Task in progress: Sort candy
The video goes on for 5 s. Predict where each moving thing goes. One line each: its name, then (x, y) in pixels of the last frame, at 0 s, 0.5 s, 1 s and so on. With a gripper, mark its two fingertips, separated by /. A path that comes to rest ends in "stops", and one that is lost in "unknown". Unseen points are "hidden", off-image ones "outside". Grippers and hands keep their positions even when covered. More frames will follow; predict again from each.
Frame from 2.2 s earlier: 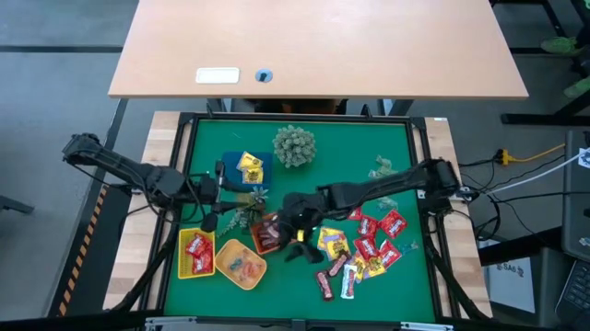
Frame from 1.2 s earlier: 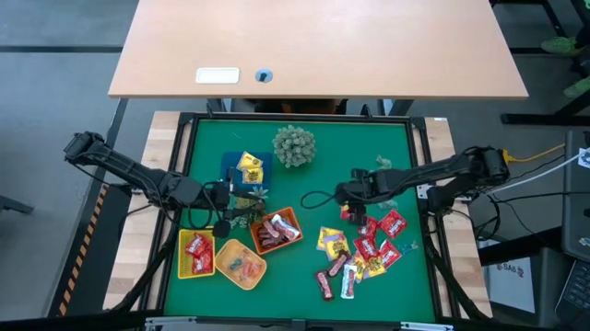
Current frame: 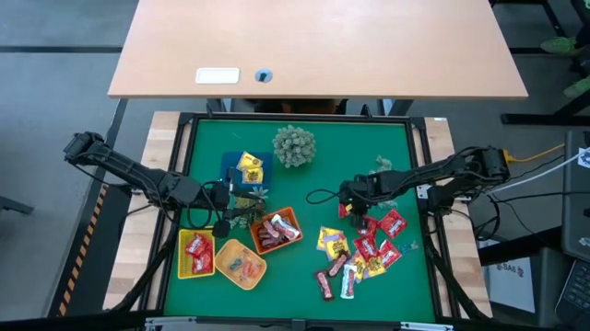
red candy packet: (348, 210) (329, 203) (308, 192) (300, 186) (300, 183) (299, 178) (298, 174) (293, 171) (290, 172) stops
robot's left gripper: (260, 200)/(259, 210) (262, 200)/(261, 210) (271, 194)/(272, 201) (281, 185)/(283, 190) (286, 182)/(288, 186) (286, 179)/(289, 183) (286, 180)/(289, 184) (286, 175)/(289, 180) (286, 167)/(289, 172) stops
robot's right gripper: (351, 208)/(351, 206) (332, 202)/(332, 201) (303, 192)/(303, 191) (302, 186)/(302, 185) (303, 179)/(303, 179) (303, 178)/(304, 177) (301, 176)/(302, 176) (293, 173)/(294, 173) (291, 174)/(292, 174) (290, 176)/(290, 176) (289, 179)/(289, 178)

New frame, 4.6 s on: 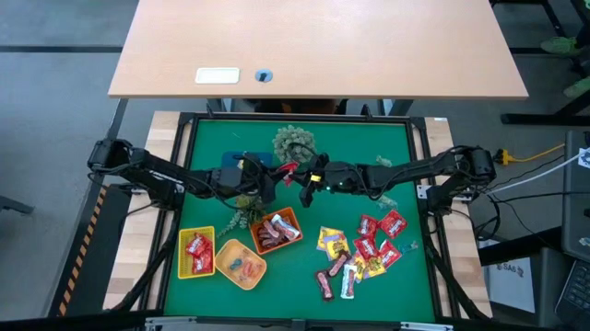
red candy packet: (289, 173) (289, 175) (282, 180) (221, 229) (205, 241) (200, 244) stops
yellow candy packet: (336, 246) (336, 246) (336, 246) (336, 246) (336, 246) (336, 246) (336, 246) (336, 246) (336, 246) (330, 244) (324, 243)
robot's left gripper: (286, 168)/(288, 171) (287, 171)/(287, 171) (281, 178)/(281, 178) (219, 233)/(219, 234) (188, 237)/(190, 238) (191, 233)/(196, 237) (216, 227)/(219, 231) (218, 225)/(221, 229) (218, 225)/(221, 229) (230, 222)/(232, 225) (238, 211)/(238, 217)
robot's right gripper: (289, 176)/(290, 176) (289, 180)/(290, 178) (297, 196)/(300, 189) (310, 203)/(312, 196) (310, 203)/(312, 196) (313, 204)/(315, 196) (333, 227)/(332, 220) (338, 240)/(337, 232) (341, 244)/(339, 236) (341, 241)/(341, 240) (336, 237)/(335, 236)

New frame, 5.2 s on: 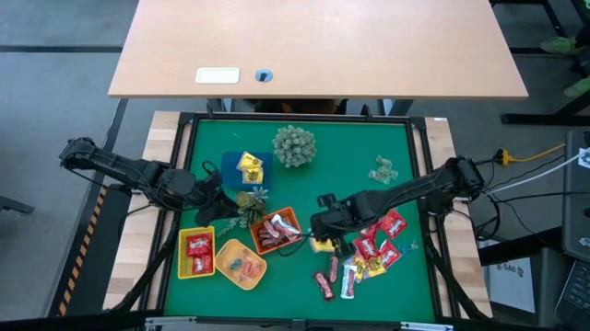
yellow candy packet: (322, 242) (272, 191) (256, 171) (260, 172) stops
clear-wrapped candy: (379, 174) (379, 174) (379, 174) (379, 174) (379, 174) hidden hidden hidden hidden (368, 172) (328, 196)
robot's left gripper: (240, 209)/(239, 216) (241, 205)/(240, 213) (241, 204)/(240, 213) (241, 204)/(240, 213) (245, 206)/(244, 215) (252, 211)/(252, 219) (254, 211)/(253, 220) (253, 211)/(253, 220) (254, 211)/(254, 219) (262, 204)/(261, 214) (285, 208)/(283, 220)
robot's right gripper: (323, 229)/(323, 228) (268, 179)/(268, 177) (258, 157)/(260, 152) (277, 165)/(279, 151) (344, 169)/(346, 154) (368, 183)/(374, 171) (372, 184)/(378, 173) (374, 184)/(380, 173) (375, 184)/(376, 182) (355, 190)/(356, 189) (327, 205)/(327, 204)

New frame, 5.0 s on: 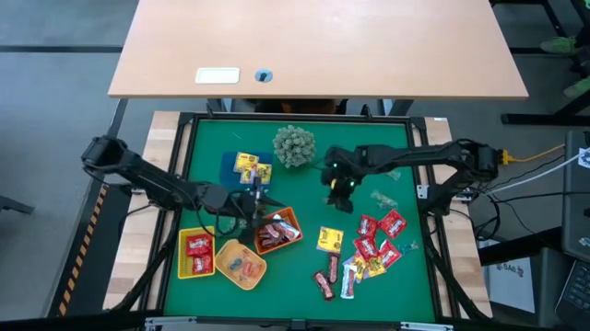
clear-wrapped candy: (328, 196) (314, 205) (299, 213) (293, 217) (293, 217) (295, 217) (291, 227) (262, 255) (239, 266) stops
robot's left gripper: (285, 208)/(283, 220) (295, 211)/(294, 223) (298, 208)/(298, 220) (301, 209)/(300, 221) (301, 214)/(301, 217) (301, 215)/(301, 216) (299, 215)/(299, 215) (262, 255)/(262, 255) (244, 261)/(244, 264) (241, 257)/(241, 263) (246, 251)/(246, 258)
robot's right gripper: (327, 205)/(327, 204) (299, 218)/(299, 217) (297, 219)/(297, 218) (297, 219)/(297, 218) (297, 219)/(297, 218) (298, 220)/(295, 212) (311, 221)/(308, 207) (328, 222)/(324, 208) (331, 222)/(327, 208) (354, 189)/(354, 174) (374, 164)/(380, 153)

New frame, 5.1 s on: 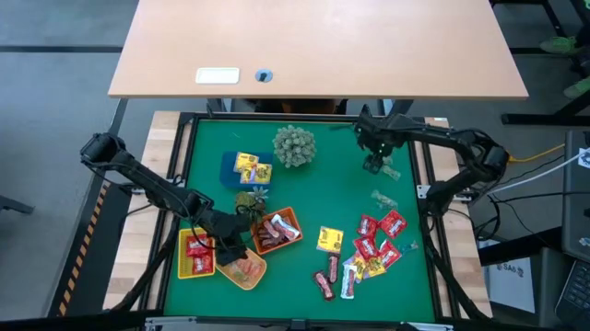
clear-wrapped candy: (383, 163) hidden hidden hidden hidden hidden (301, 207) (297, 204) (294, 201) stops
robot's left gripper: (246, 251)/(246, 258) (248, 249)/(248, 256) (248, 249)/(248, 255) (249, 246)/(250, 253) (263, 241)/(263, 248) (276, 217)/(276, 226) (282, 202)/(283, 212) (286, 199)/(285, 210) (287, 197)/(286, 207) (287, 197)/(286, 208) (287, 201)/(286, 202)
robot's right gripper: (373, 161)/(380, 151) (377, 165)/(384, 156) (374, 164)/(380, 156) (377, 160)/(377, 160) (359, 178)/(360, 177) (324, 194)/(324, 193) (301, 210)/(300, 209) (297, 209)/(296, 208) (296, 207)/(295, 205) (292, 201)/(291, 199) (292, 200)/(291, 199)

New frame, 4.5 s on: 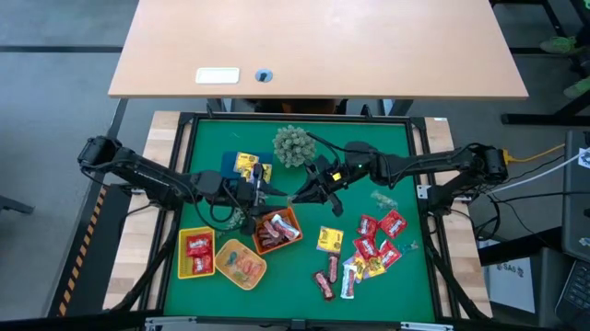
clear-wrapped candy: (291, 199) (291, 199) (291, 199) (273, 234) (234, 266) stops
robot's left gripper: (287, 197)/(286, 208) (287, 201)/(286, 202) (287, 202)/(287, 202) (275, 232)/(275, 232) (236, 263)/(236, 263) (241, 249)/(242, 254) (242, 248)/(244, 253) (243, 247)/(245, 252) (243, 247)/(245, 251) (244, 246)/(246, 250) (261, 249)/(261, 253)
robot's right gripper: (292, 201)/(291, 199) (292, 200)/(291, 199) (293, 203)/(291, 198) (311, 224)/(303, 216) (318, 226)/(315, 217) (343, 219)/(343, 209) (373, 182)/(377, 172) (385, 173)/(393, 166) (382, 174)/(390, 167) (384, 175)/(389, 170) (374, 180)/(375, 179)

